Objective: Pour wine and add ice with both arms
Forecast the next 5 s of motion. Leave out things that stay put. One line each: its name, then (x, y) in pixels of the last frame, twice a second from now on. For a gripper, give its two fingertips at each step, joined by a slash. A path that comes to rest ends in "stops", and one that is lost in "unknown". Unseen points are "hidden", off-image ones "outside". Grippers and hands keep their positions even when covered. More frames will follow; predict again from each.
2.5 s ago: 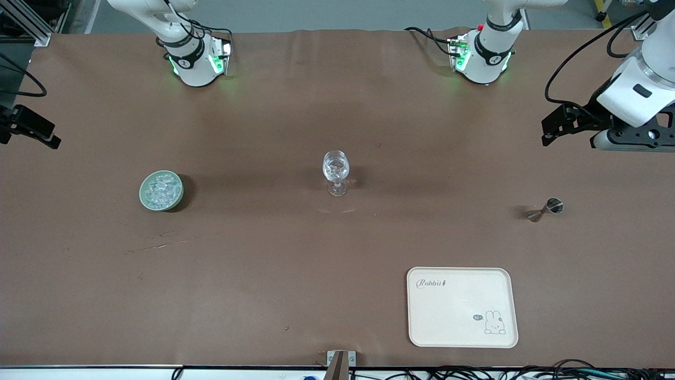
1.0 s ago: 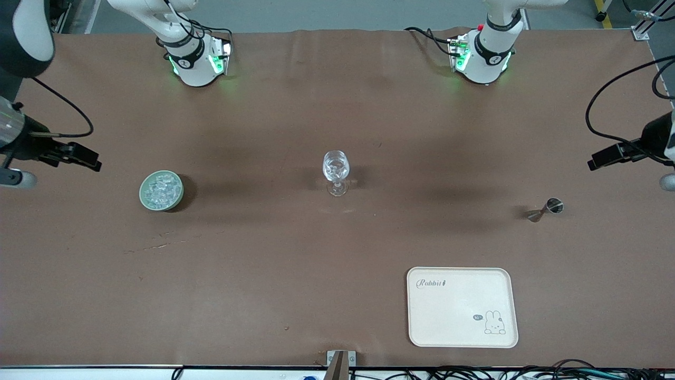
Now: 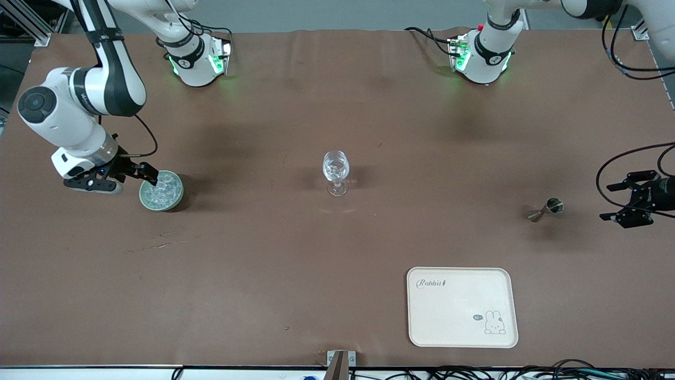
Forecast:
clear ice cube: (166, 187) (166, 187) (166, 187) (166, 187) (166, 187) (166, 187) (166, 187) (166, 187) (166, 187) (156, 190) (124, 196)
robot's left gripper: (602, 216)/(609, 190) (589, 227)/(589, 199) (562, 228)/(561, 201) (549, 221)/(546, 196) (543, 220)/(538, 197) (543, 222)/(536, 199) (544, 223)/(536, 202) (546, 222)/(538, 202) (545, 222)/(537, 202) (543, 220)/(535, 202) (541, 213)/(539, 207)
robot's right gripper: (124, 180)/(153, 183) (131, 186)/(159, 189) (140, 187)/(163, 190) (145, 185)/(166, 187) (148, 184)/(167, 186) (150, 184)/(167, 186) (151, 185)/(167, 186) (153, 185)/(165, 186) (156, 185)/(163, 186) (147, 188)/(154, 189) (113, 193)/(121, 195)

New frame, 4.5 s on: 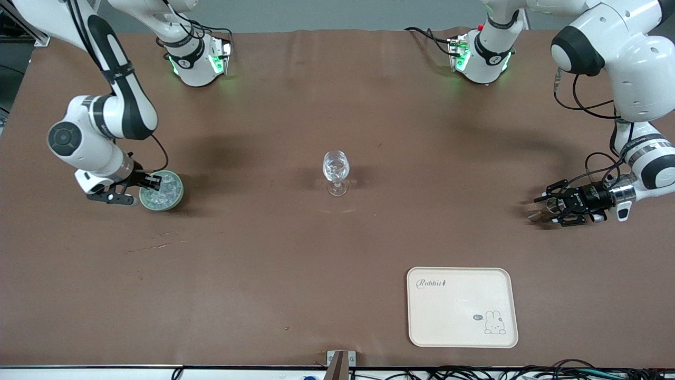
metal jigger: (546, 210) (546, 210) (548, 204) (530, 194) (511, 184) (492, 174) (449, 170) (409, 170) (381, 168) (361, 167) (359, 166)
clear ice cube: (159, 189) (127, 196) (73, 185) (62, 176) (53, 166) (45, 157) stops
robot's left gripper: (543, 220)/(535, 202) (541, 214)/(538, 208) (544, 207)/(542, 201) (538, 201)/(536, 194) (524, 183)/(523, 176) (485, 179)/(486, 171) (441, 176)/(442, 169) (405, 178)/(406, 171) (378, 177)/(380, 170) (361, 176)/(363, 169) (359, 176)/(362, 170)
robot's right gripper: (149, 187)/(156, 187) (117, 193)/(125, 195) (61, 181)/(72, 183) (27, 150)/(39, 152) (31, 151)/(43, 153) (34, 151)/(46, 153) stops

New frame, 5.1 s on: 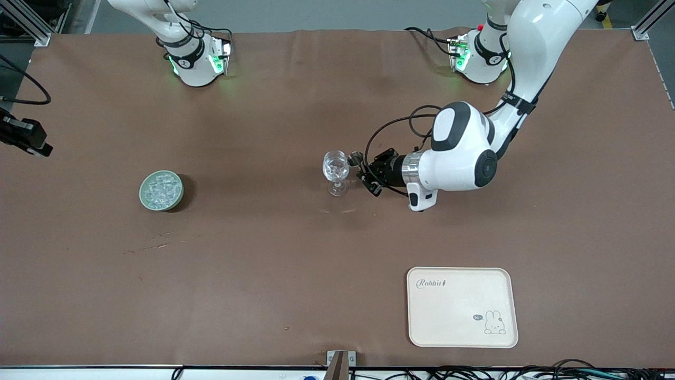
metal jigger: (359, 166) (354, 168) (354, 169) (353, 170) (353, 171) (354, 170) (354, 168) (382, 176) (419, 223) (462, 268) (472, 288)
clear ice cube: (50, 156) (50, 156) (50, 156) (51, 156) (51, 156) (51, 156) (51, 156) (64, 154) (135, 147) (226, 142) (289, 152)
robot's left gripper: (359, 176)/(362, 170) (354, 177)/(357, 171) (353, 177)/(356, 171) (352, 176)/(356, 170) (353, 176)/(357, 171) (355, 177)/(358, 172) (350, 174)/(353, 168) (384, 185)/(386, 178) (415, 233)/(415, 225) (457, 277)/(455, 269) (472, 297)/(468, 290)
robot's right gripper: (38, 151)/(50, 152) (39, 151)/(50, 152) (40, 151)/(52, 152) (40, 151)/(52, 152) (40, 151)/(52, 152) (40, 151)/(52, 152) (40, 151)/(52, 152) (49, 149)/(61, 151) (123, 139)/(133, 142) (219, 133)/(228, 137) (284, 143)/(292, 149)

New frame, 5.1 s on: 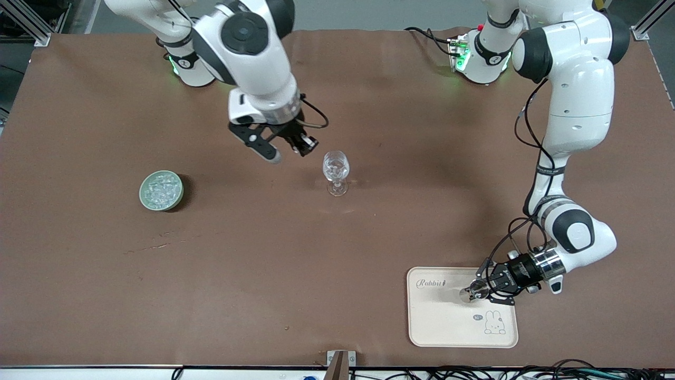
metal jigger: (472, 292) (473, 304) (468, 306) stops
clear ice cube: (305, 155) (330, 161) (336, 165) (336, 166) (336, 167) stops
robot's left gripper: (470, 299)/(466, 292) (472, 310)/(468, 303) (464, 314)/(460, 307) (463, 314)/(457, 304) (478, 319)/(460, 290) (493, 297)/(482, 265) (498, 290)/(489, 259) (514, 278)/(512, 249) (539, 250)/(557, 229) (548, 238)/(580, 231) (563, 207)/(605, 206)
robot's right gripper: (298, 147)/(305, 153) (321, 154)/(327, 160) (324, 158)/(331, 163) (326, 160)/(332, 165) (326, 161)/(333, 166) (324, 159)/(335, 168) (321, 157)/(338, 171) (279, 152)/(309, 170) (173, 157)/(208, 175) (74, 151)/(116, 165) outside/(40, 150)

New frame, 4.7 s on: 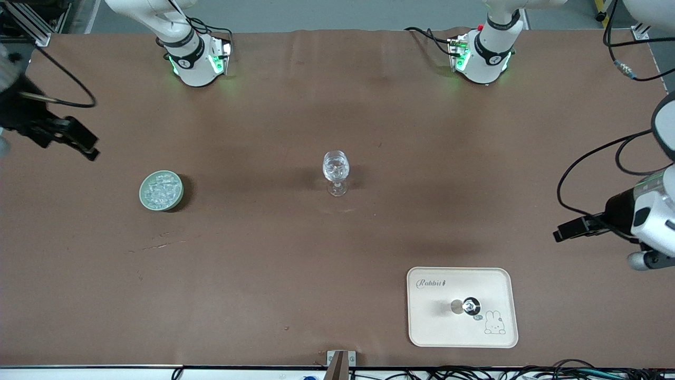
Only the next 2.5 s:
robot's left gripper: (557, 237)/(593, 231) (559, 186)/(601, 186) (550, 179)/(593, 180) (551, 167)/(595, 169) (542, 157)/(584, 159) (542, 157)/(584, 160)
robot's right gripper: (50, 145)/(93, 157) outside/(28, 146) outside/(27, 145) outside/(30, 145) stops

